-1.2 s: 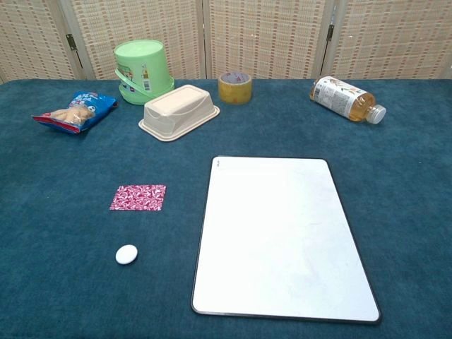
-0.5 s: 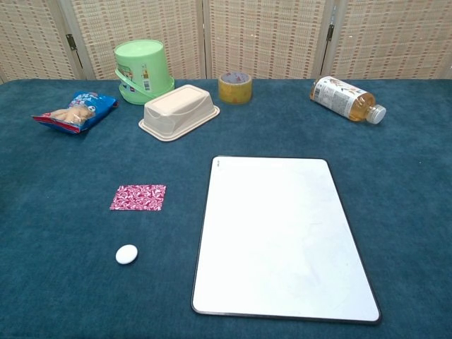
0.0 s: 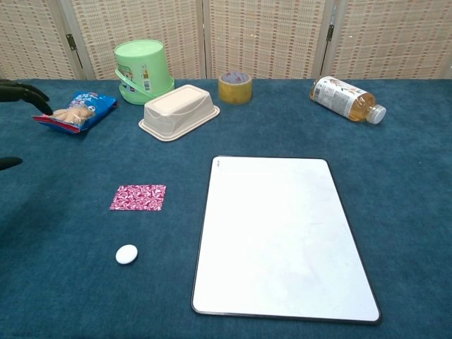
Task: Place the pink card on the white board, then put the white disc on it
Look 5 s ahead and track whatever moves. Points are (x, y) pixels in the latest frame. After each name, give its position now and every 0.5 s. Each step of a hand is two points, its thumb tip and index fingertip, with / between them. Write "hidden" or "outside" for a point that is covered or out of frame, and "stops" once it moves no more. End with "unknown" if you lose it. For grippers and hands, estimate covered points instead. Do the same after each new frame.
pink patterned card: (138, 198) (138, 198) (138, 198) (138, 198) (138, 198) (147, 197) (159, 196) (217, 207) (245, 219) (247, 225) (247, 225)
robot hand: (20, 160)/(51, 114) (86, 187)/(115, 150) (115, 204)/(140, 172) (127, 210)/(149, 180) (131, 211)/(150, 184) (138, 210)/(157, 183) (149, 208)/(168, 182) (206, 219)/(228, 191) (225, 227)/(252, 193) (188, 225)/(218, 190) (142, 248)/(172, 218)

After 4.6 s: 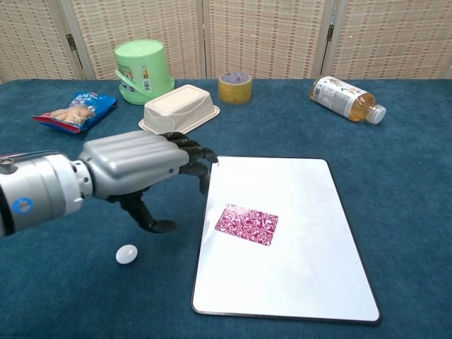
white disc: (126, 254) (126, 254) (126, 254) (126, 254) (132, 251) (147, 242) (204, 214) (244, 212) (250, 217) stops
robot hand: (174, 225)/(203, 193) (134, 254)/(164, 225) (114, 261)/(139, 236) (117, 267)/(135, 246) (123, 262)/(139, 243) (139, 251)/(153, 234) (197, 223)/(210, 207) (238, 220)/(248, 205) (245, 226)/(268, 198) (214, 183)/(243, 144) (95, 118)/(115, 77)

